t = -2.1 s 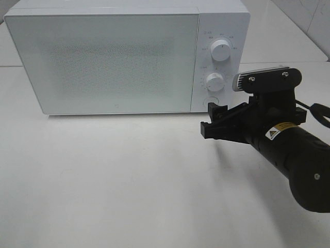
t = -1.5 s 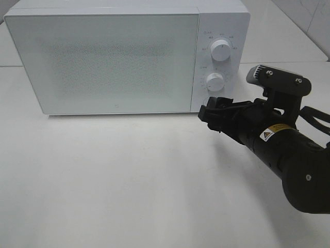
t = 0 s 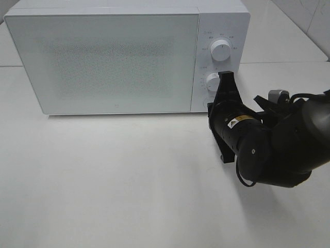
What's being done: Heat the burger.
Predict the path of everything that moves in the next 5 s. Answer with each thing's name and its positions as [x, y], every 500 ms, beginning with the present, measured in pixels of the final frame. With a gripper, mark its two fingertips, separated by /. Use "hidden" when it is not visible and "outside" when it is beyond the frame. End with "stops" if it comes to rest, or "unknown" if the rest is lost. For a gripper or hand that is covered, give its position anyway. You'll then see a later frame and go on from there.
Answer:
white microwave door: [107, 64] [107, 64] [107, 64] [107, 67] [106, 70] [94, 84] [82, 97] [70, 111] stops
right gripper: [209, 105]/[210, 110] [208, 102]/[209, 106] [209, 100]/[209, 104] [208, 100]/[209, 104] [207, 100]/[208, 104] [208, 101]/[209, 106] [209, 102]/[210, 107] [210, 103]/[211, 108] [200, 116]/[203, 117] [199, 138]/[204, 137] [207, 125]/[212, 126]

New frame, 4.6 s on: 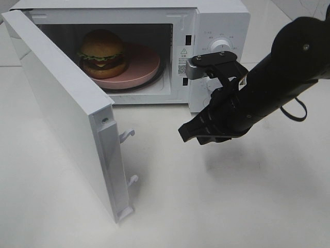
burger: [103, 54] [103, 54] [103, 54] [103, 54] [103, 54] [103, 54] [103, 54] [103, 54] [104, 53] [110, 53] [107, 57]
right gripper: [201, 141]/[206, 139] [209, 122]/[214, 123] [213, 107]/[217, 108] [193, 107]/[201, 99] [165, 107]/[175, 93] [152, 104]/[161, 87] [142, 101]/[152, 84] [135, 97]/[145, 81] [135, 93]/[144, 80] [135, 89]/[140, 83] [135, 92]/[139, 86]

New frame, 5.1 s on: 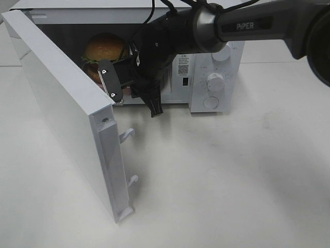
pink plate: [124, 69] [123, 72] [125, 73] [133, 83] [148, 89] [173, 102] [206, 109] [252, 105] [301, 99] [329, 95] hidden
burger: [106, 58] [103, 61] [104, 61] [112, 72] [128, 77] [151, 87] [180, 92] [232, 85] [288, 76] [322, 70] hidden
right gripper: [135, 93]/[139, 87] [140, 94]/[145, 87] [149, 93]/[153, 87] [163, 102]/[167, 96] [183, 109]/[186, 103] [208, 127]/[209, 120] [243, 150]/[238, 140] outside outside outside outside

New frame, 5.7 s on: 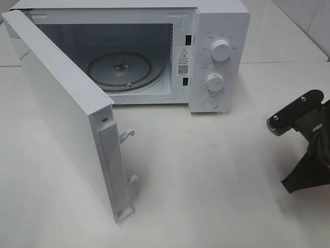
right gripper: [329, 174]/[329, 167] [326, 200]/[326, 193] [316, 204]/[322, 196] [312, 196]/[325, 185] [317, 187]/[329, 175] [319, 186]/[329, 175] outside outside outside outside outside

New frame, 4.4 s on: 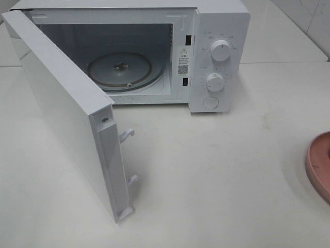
white microwave door: [70, 111] [70, 111] [70, 111] [70, 111] [70, 111] [70, 111] [70, 111] [70, 111] [70, 111] [77, 103] [100, 77]
left gripper: outside outside outside outside outside outside outside outside [30, 86]/[34, 90] [50, 81]/[55, 85] [89, 69]/[94, 71]

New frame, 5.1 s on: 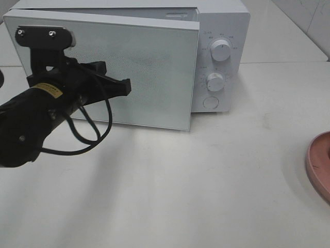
white microwave door: [106, 71] [107, 66] stops
left gripper: [99, 65]/[104, 67] [124, 50]/[129, 51] [147, 50]/[152, 52] [154, 54]/[159, 55] [165, 72]/[172, 74] [180, 100]/[190, 102] outside outside outside outside outside

